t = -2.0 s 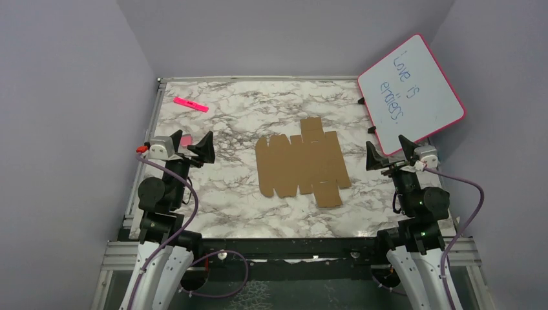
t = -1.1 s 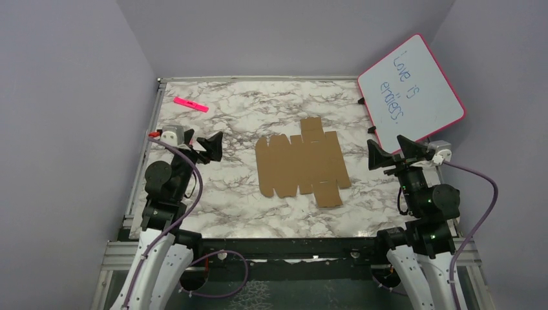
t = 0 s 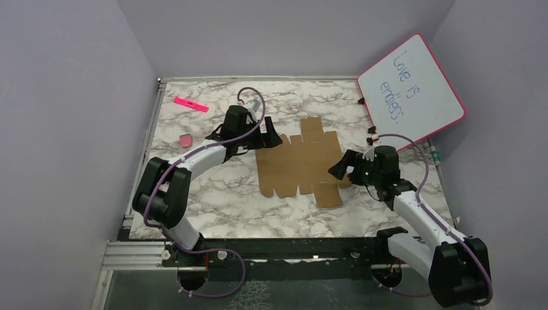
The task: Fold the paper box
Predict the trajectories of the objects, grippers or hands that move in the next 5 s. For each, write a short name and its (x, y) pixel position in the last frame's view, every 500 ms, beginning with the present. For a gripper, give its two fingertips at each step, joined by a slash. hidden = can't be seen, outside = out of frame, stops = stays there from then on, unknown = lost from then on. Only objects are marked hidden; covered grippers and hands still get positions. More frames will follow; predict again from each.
brown cardboard box blank: (303, 164) (299, 165) (293, 166) (291, 167) (290, 166) (289, 168) (287, 175) (286, 181) stops
robot's left gripper: (262, 142)/(280, 140) (268, 159)/(287, 159) (271, 179)/(290, 179) (265, 173)/(286, 173) (262, 135)/(282, 132) (256, 139)/(275, 134) (245, 166)/(263, 158) (235, 160)/(254, 152) (235, 152)/(252, 144) (240, 155)/(256, 147) (247, 152)/(259, 145)
robot's right gripper: (330, 170)/(348, 175) (328, 170)/(345, 176) (310, 150)/(324, 154) (295, 138)/(308, 139) (315, 160)/(332, 162) (319, 162)/(335, 166) (313, 150)/(328, 152) (309, 145)/(323, 144) (291, 147)/(302, 145) (284, 155)/(294, 155) (285, 159)/(295, 159)

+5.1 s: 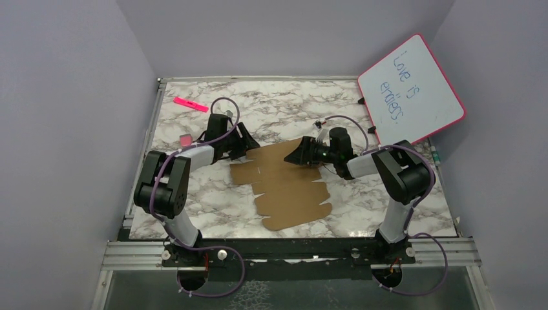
robot's left gripper: (248, 151)/(259, 145) (251, 149)/(262, 143) (263, 151)/(274, 146) (258, 141)/(273, 138) (267, 148)/(282, 146) (269, 150)/(283, 147) (270, 150)/(285, 148) (272, 149)/(286, 147) (271, 149)/(287, 146) (247, 147)/(268, 142) (226, 172)/(244, 163)
robot's right gripper: (285, 159)/(295, 159) (285, 159)/(295, 159) (285, 159)/(295, 159) (291, 141)/(304, 140) (304, 136)/(315, 137) (305, 142)/(307, 142) (301, 139)/(303, 139) (298, 141)/(299, 140) (298, 141)/(304, 139) (289, 145)/(308, 140) (275, 166)/(292, 158)

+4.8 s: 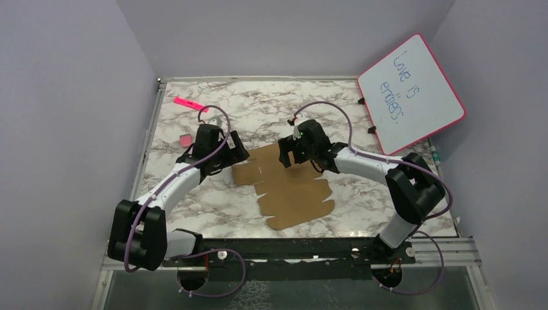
robot's left gripper: (228, 162)/(248, 154) (231, 178)/(243, 172) (239, 173)/(239, 173) (245, 162)/(245, 162) (253, 160)/(257, 160) (263, 163)/(269, 163) (267, 163)/(273, 163) (262, 155)/(275, 155) (276, 160)/(291, 160) (278, 162)/(293, 163) (280, 161)/(295, 161)
robot's right gripper: (280, 159)/(298, 151) (271, 168)/(286, 160) (271, 173)/(286, 166) (270, 170)/(285, 165) (271, 169)/(285, 165) (272, 168)/(286, 165) (273, 168)/(289, 165) (300, 150)/(320, 148) (327, 151)/(345, 155) (328, 158)/(336, 160) (329, 156)/(330, 156)

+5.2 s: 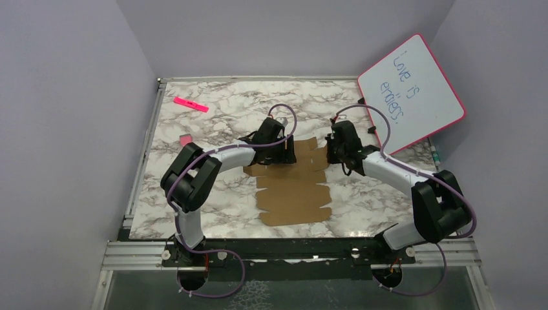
robot's left gripper: (281, 160)/(295, 161) (283, 159)/(297, 159) (281, 158)/(296, 157) (263, 157)/(282, 155) (247, 183)/(265, 176) (254, 183)/(270, 175) (256, 182)/(272, 173) (260, 178)/(275, 171) (267, 178)/(283, 171) (263, 163)/(280, 159) (276, 163)/(294, 162)
robot's right gripper: (328, 155)/(329, 155) (322, 154)/(323, 154) (317, 156)/(325, 153) (305, 160)/(321, 154) (287, 176)/(302, 170) (282, 184)/(295, 179) (279, 183)/(292, 178) (278, 182)/(291, 177) (277, 182)/(290, 177) (282, 181)/(296, 176) (304, 173)/(320, 173)

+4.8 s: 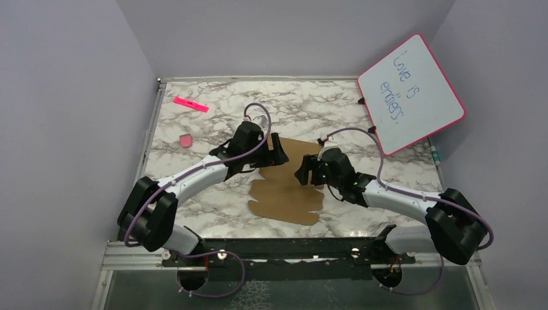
robot's left gripper: (270, 161)/(288, 159) (282, 168)/(300, 167) (285, 172)/(302, 171) (287, 172)/(304, 171) (288, 172)/(304, 170) (288, 172)/(304, 170) (287, 172)/(304, 171) (279, 162)/(297, 162) (238, 137)/(256, 135) (240, 147)/(249, 146) (244, 150)/(246, 150)
robot's right gripper: (296, 173)/(312, 171) (315, 180)/(331, 183) (311, 179)/(324, 182) (306, 171)/(318, 173) (314, 174)/(328, 177) (312, 180)/(325, 182) (302, 176)/(315, 177) (300, 165)/(314, 164) (299, 157)/(316, 152) (290, 154)/(306, 147) (284, 151)/(299, 142)

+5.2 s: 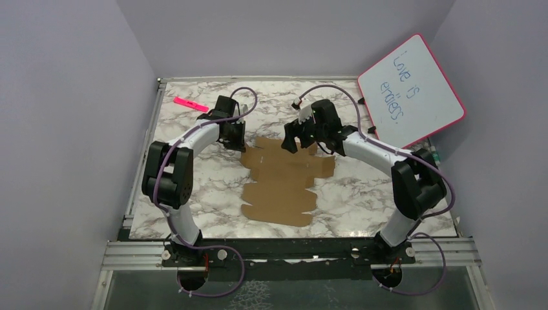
brown cardboard box blank: (283, 178) (279, 175) (278, 172) (277, 173) (275, 174) (277, 167) (275, 167) (278, 161) (280, 164) (279, 167) (278, 169)
robot's left gripper: (245, 150)/(245, 150) (243, 139)/(243, 139) (244, 139)/(244, 139) (245, 138)/(245, 138) (245, 138)/(245, 138) (237, 139)/(243, 139) (227, 132)/(240, 129) (228, 124)/(240, 121) (233, 135)/(243, 132) (241, 142)/(250, 139) (247, 138)/(254, 136)
robot's right gripper: (282, 146)/(297, 137) (283, 144)/(295, 134) (290, 137)/(300, 127) (286, 138)/(289, 133) (287, 138)/(287, 138) (289, 132)/(289, 132) (282, 133)/(282, 133) (275, 127)/(275, 127) (278, 140)/(278, 140) (282, 144)/(282, 144) (284, 146)/(284, 146)

